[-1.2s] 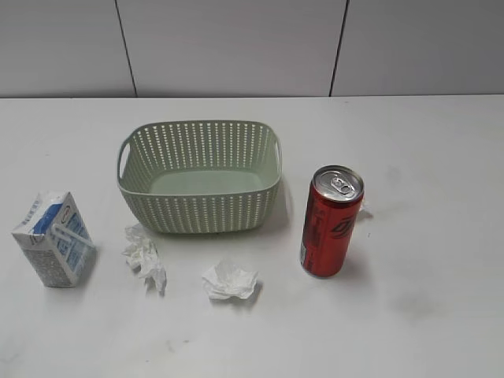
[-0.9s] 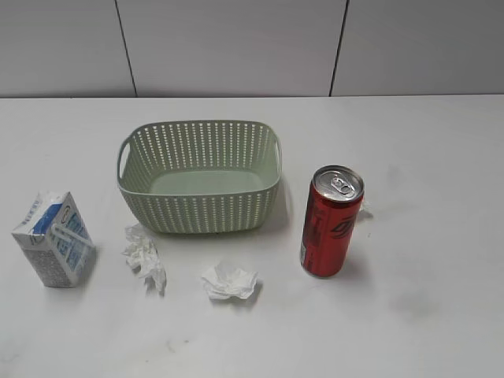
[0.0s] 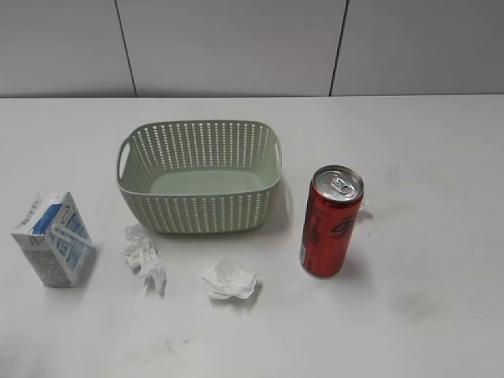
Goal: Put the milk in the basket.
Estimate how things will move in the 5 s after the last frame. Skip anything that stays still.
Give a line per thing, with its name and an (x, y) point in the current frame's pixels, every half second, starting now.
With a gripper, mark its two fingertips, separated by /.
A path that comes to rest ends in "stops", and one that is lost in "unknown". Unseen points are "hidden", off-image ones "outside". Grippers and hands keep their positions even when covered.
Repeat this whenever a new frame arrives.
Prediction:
blue and white milk carton: (54, 240) (54, 240) (54, 240) (53, 242) (52, 243) (68, 222) (103, 171) (139, 120) (152, 133) (163, 154) (172, 173)
robot's left gripper: outside outside/(13, 204) (4, 206)/(55, 217) (31, 238)/(78, 248) (46, 250)/(72, 255) (38, 240)/(62, 245) (54, 87)/(80, 90) (134, 105)/(157, 107) (162, 167)/(182, 172) (158, 176)/(195, 186) (151, 117)/(194, 127)

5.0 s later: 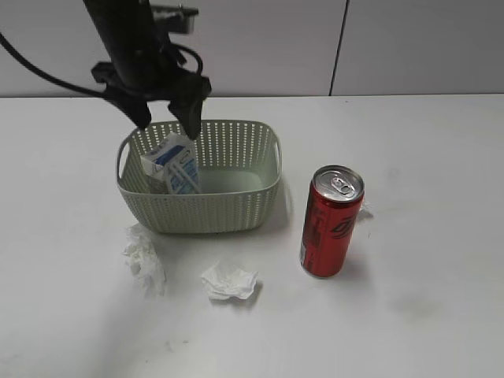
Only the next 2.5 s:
robot's left gripper: (153, 129)/(195, 139) (86, 9)/(141, 21) outside outside stops

